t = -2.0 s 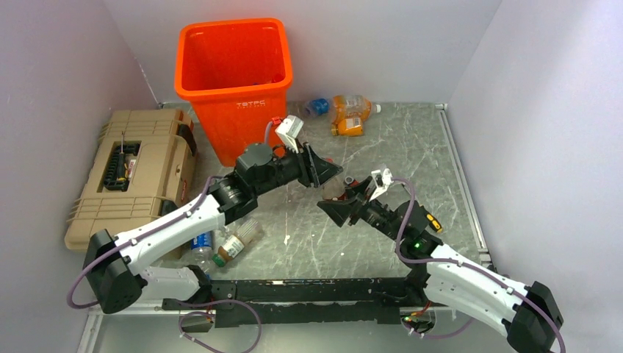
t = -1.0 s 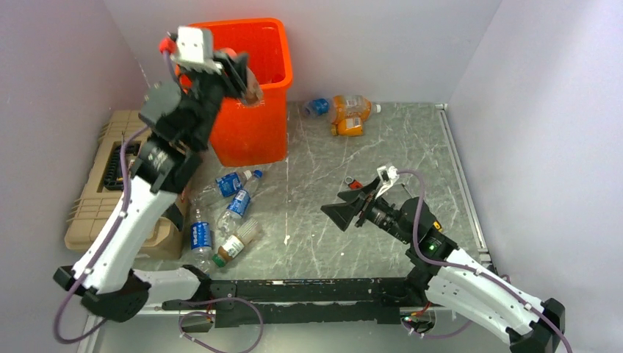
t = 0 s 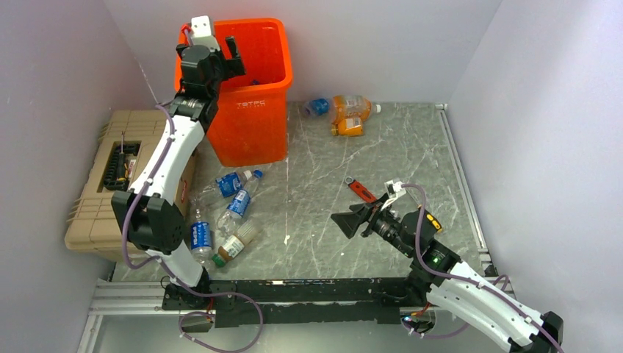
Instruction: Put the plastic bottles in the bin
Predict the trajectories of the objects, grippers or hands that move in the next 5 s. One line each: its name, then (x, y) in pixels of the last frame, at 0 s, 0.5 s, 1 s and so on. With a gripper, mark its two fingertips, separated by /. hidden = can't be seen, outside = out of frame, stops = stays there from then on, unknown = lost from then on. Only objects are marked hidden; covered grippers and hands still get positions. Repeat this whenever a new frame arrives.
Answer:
small orange bottle: (349, 127) (349, 127) (349, 127) (349, 127) (349, 127) (349, 126) (349, 126) (346, 131) (342, 139) (336, 151) (330, 167)
robot's left gripper: (207, 59)/(238, 54) (213, 51)/(249, 55) (228, 172)/(257, 181) (209, 177)/(240, 182) (208, 178)/(239, 181) (214, 179)/(245, 184) (215, 179)/(245, 184) (216, 180)/(246, 185) (215, 179)/(244, 184) (240, 175)/(263, 177) (298, 177)/(305, 182)
robot's right gripper: (332, 214)/(350, 206) (335, 206)/(356, 202) (325, 206)/(348, 203) (317, 199)/(339, 201) (353, 129)/(370, 145) (356, 119)/(370, 135) (352, 121)/(362, 134) (350, 120)/(357, 130) (355, 135)/(360, 143) (338, 154)/(342, 155) (339, 182)/(341, 181)

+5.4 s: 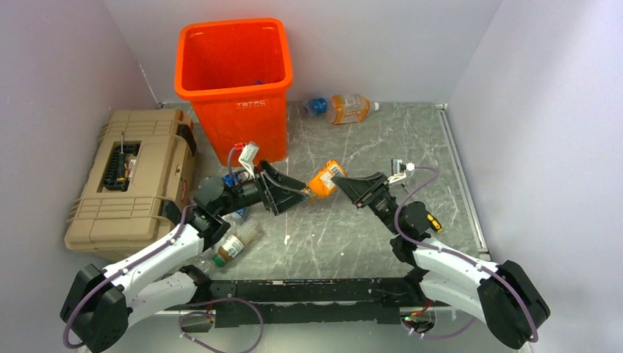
small orange bottle: (324, 180) (321, 180) (314, 167) (302, 187) (299, 209) (304, 211) (307, 211) (311, 211) (317, 203) (326, 191) (329, 183)
robot's left gripper: (305, 185)/(310, 196) (307, 190)/(312, 197) (307, 190)/(311, 194) (280, 174)/(284, 188) (282, 205)/(278, 219) (289, 208)/(283, 221) (288, 210)/(281, 223) (290, 198)/(277, 232) (279, 166)/(295, 200) (308, 157)/(322, 171) (322, 157)/(328, 165)
robot's right gripper: (333, 177)/(333, 176) (329, 177)/(329, 176) (327, 176)/(328, 175) (344, 187)/(357, 167) (318, 211)/(327, 192) (301, 228)/(309, 209) (300, 238)/(306, 219) (303, 234)/(309, 217) (326, 210)/(337, 192) (320, 201)/(330, 185) (318, 199)/(327, 184)

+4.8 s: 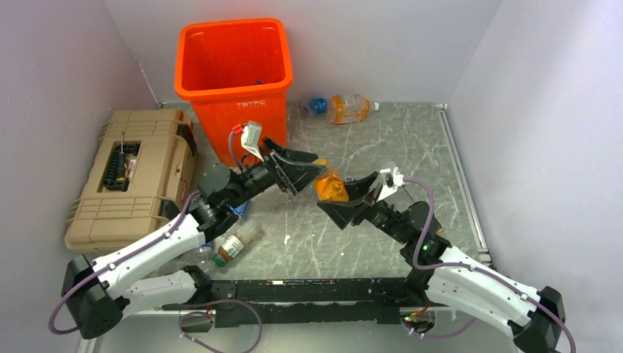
small orange bottle: (330, 184) (329, 182) (308, 154) (244, 70) (235, 78) (225, 86) (218, 92) stops
robot's left gripper: (317, 155)/(326, 166) (327, 164)/(334, 171) (319, 153)/(326, 159) (198, 20)/(215, 21) (212, 56)/(224, 54) (220, 62)/(253, 62) (205, 154)/(237, 160) (191, 175)/(224, 177) stops
robot's right gripper: (319, 201)/(328, 185) (318, 197)/(328, 182) (317, 203)/(332, 184) (339, 199)/(359, 186) (347, 205)/(368, 198) (351, 203)/(373, 198) (347, 200)/(372, 202) (354, 175)/(371, 189) (367, 129)/(374, 148) (378, 109)/(381, 128) (375, 100)/(374, 116)

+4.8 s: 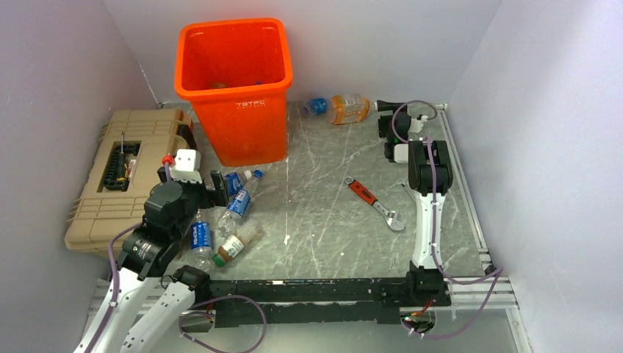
large orange-label bottle with white cap: (351, 109) (351, 110) (349, 110) (347, 113) (341, 124) (332, 160) (335, 200) (331, 209) (325, 209) (319, 209) (313, 210)
robot's left gripper: (194, 177)/(226, 179) (194, 175)/(227, 177) (193, 176)/(225, 177) (195, 176)/(226, 176) (178, 176)/(212, 176) (218, 163)/(245, 176) (259, 144)/(274, 161) (300, 183)/(315, 201) (307, 186)/(326, 203) (316, 198)/(329, 211) (308, 194)/(317, 203)
robot's right gripper: (378, 102)/(378, 120) (373, 99)/(372, 114) (370, 102)/(369, 112) (369, 111)/(368, 117) (367, 104)/(367, 111) (362, 130)/(366, 134) (350, 168)/(358, 167) (327, 179)/(337, 176) (326, 176)/(336, 173) (321, 178)/(330, 174) (321, 178)/(348, 165)

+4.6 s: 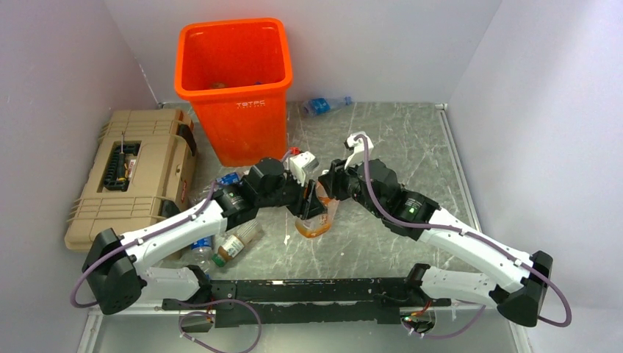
large orange-label bottle with white cap: (317, 209) (312, 210) (306, 211) (305, 212) (306, 214) (306, 215) (303, 207) (285, 144) (249, 50) (243, 51) (248, 71)
robot's left gripper: (318, 201)/(326, 209) (301, 187)/(310, 198) (302, 200)/(302, 218) (302, 193)/(301, 224) (283, 153)/(293, 186) (308, 168)/(315, 190) (307, 175)/(310, 185) (277, 104)/(286, 112) (215, 8)/(229, 10) (239, 32)/(249, 33) (231, 49)/(250, 52)
robot's right gripper: (320, 177)/(329, 174) (333, 181)/(358, 166) (317, 223)/(323, 193) (306, 227)/(305, 205) (308, 229)/(310, 207) (307, 228)/(310, 208) (305, 229)/(311, 202) (335, 206)/(349, 181) (337, 201)/(357, 187) (337, 207)/(357, 195) (333, 209)/(354, 197)

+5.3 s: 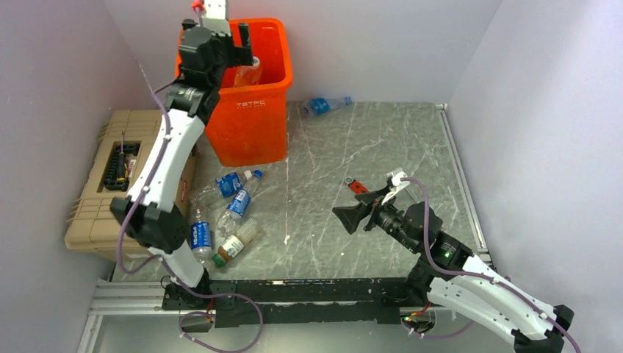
blue-tinted bottle with blue label: (326, 105) (326, 105) (326, 105) (326, 105) (326, 105) (326, 105) (326, 106) (327, 107) (328, 109) (329, 127) (329, 161)
robot's left gripper: (213, 38)/(247, 40) (209, 82)/(241, 98) (246, 175)/(264, 195) (241, 186)/(263, 197) (232, 183)/(256, 193) (227, 180)/(252, 188) (227, 180)/(252, 187) (227, 180)/(252, 187) (228, 181)/(253, 187) (223, 180)/(249, 186) (223, 175)/(248, 181)
robot's right gripper: (334, 207)/(355, 195) (340, 185)/(365, 185) (352, 150)/(367, 164) (347, 123)/(358, 139) (343, 113)/(352, 132) (343, 102)/(348, 121) (332, 97)/(334, 115) (325, 100)/(326, 114) (325, 106)/(326, 112) (335, 122)/(335, 122) (347, 134)/(347, 135)

